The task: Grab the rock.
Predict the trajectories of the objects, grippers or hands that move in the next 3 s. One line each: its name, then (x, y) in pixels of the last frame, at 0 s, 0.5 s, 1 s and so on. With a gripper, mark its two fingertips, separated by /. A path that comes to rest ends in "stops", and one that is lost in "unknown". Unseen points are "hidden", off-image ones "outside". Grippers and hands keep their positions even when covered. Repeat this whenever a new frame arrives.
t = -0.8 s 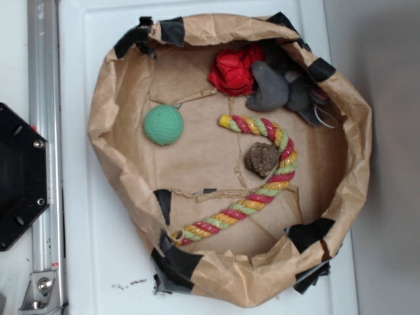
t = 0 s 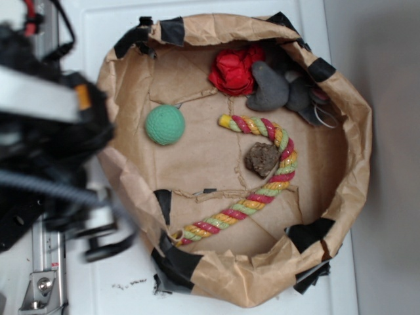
robot's right gripper: (86, 118)/(104, 203) (185, 115)/(227, 169) (218, 126)/(258, 173) (241, 130)/(282, 177) (251, 130)/(289, 173) (244, 137)/(271, 166) (213, 139)/(238, 169)

